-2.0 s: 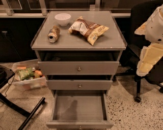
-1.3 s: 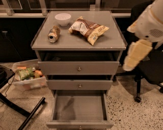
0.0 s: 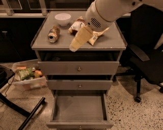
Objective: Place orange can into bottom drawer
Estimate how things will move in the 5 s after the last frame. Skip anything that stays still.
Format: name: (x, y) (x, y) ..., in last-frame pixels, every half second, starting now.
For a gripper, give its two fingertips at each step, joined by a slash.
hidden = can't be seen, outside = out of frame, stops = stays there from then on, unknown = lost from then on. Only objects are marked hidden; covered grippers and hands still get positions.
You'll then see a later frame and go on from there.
robot gripper with yellow fingers: (72, 50)/(80, 20) (63, 44)/(74, 21) (51, 40)/(66, 21) (45, 34)/(62, 20) (44, 32)/(62, 20) (40, 30)/(60, 21) (37, 30)/(60, 24) (34, 30)/(60, 27) (32, 30)/(60, 29) (36, 33)/(60, 31) (45, 35)/(58, 34)

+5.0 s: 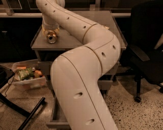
orange can: (52, 35) (53, 34) (54, 34) (55, 33) (54, 34) (53, 38) (52, 50) (54, 63) (55, 63) (53, 69) (61, 76)
robot gripper with yellow fingers: (45, 35)/(58, 34) (47, 35)/(59, 33) (48, 34)/(60, 31) (49, 33)/(61, 30) (48, 33)/(57, 30) (46, 38)/(54, 33) (45, 50)/(53, 45) (48, 64)/(54, 59) (49, 65)/(55, 60) (47, 72)/(54, 66) (56, 81)/(62, 75)

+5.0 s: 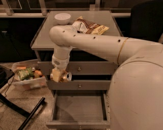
orange can: (61, 76) (76, 84) (87, 90) (94, 95) (97, 98) (95, 98) (91, 99) (86, 103) (84, 106) (84, 108) (84, 108)
robot gripper with yellow fingers: (56, 81)/(62, 75) (71, 89)/(76, 83) (82, 94)/(88, 89) (89, 97)/(96, 92) (91, 99)/(98, 94) (90, 99)/(96, 95) (86, 99)/(93, 96) (82, 102)/(89, 100) (80, 106)/(87, 104) (80, 107)/(87, 105) (80, 107)/(88, 105)

